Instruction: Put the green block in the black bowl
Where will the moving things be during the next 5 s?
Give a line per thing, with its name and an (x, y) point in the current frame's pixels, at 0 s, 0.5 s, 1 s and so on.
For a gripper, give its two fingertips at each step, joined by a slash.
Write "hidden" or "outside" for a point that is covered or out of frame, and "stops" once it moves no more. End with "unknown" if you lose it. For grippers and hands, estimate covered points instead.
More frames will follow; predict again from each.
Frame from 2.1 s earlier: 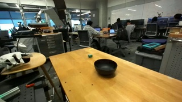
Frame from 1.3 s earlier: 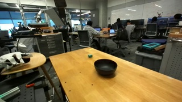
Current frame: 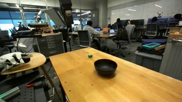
gripper: (71, 24)/(70, 28) (77, 34)/(75, 35) (81, 40)/(78, 40) (83, 45)/(81, 44) (86, 49)/(85, 47) (87, 51)/(85, 49) (88, 53)/(85, 51) (91, 55)/(87, 53) (92, 57)/(88, 54) (91, 57)/(90, 56) (93, 57)/(91, 56)

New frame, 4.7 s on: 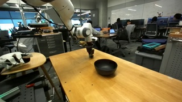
green block: (91, 56) (93, 54) (96, 48) (100, 43) (105, 45) (107, 50) (107, 58) (106, 63) (105, 67) (104, 70) (104, 70)
gripper: (92, 57)/(90, 56) (94, 55)/(92, 54) (96, 48)/(94, 47) (100, 44)/(98, 43) (106, 45)/(104, 44) (108, 52)/(105, 51) (107, 59)/(105, 57) (105, 66)/(104, 63) (104, 67)/(102, 63) (105, 63)/(103, 58) (105, 50)/(102, 46)

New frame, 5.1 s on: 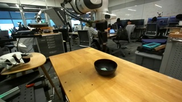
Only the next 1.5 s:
gripper: (105, 48)/(101, 45) (97, 38)/(94, 37) (94, 37)/(91, 35) (94, 37)/(91, 36)

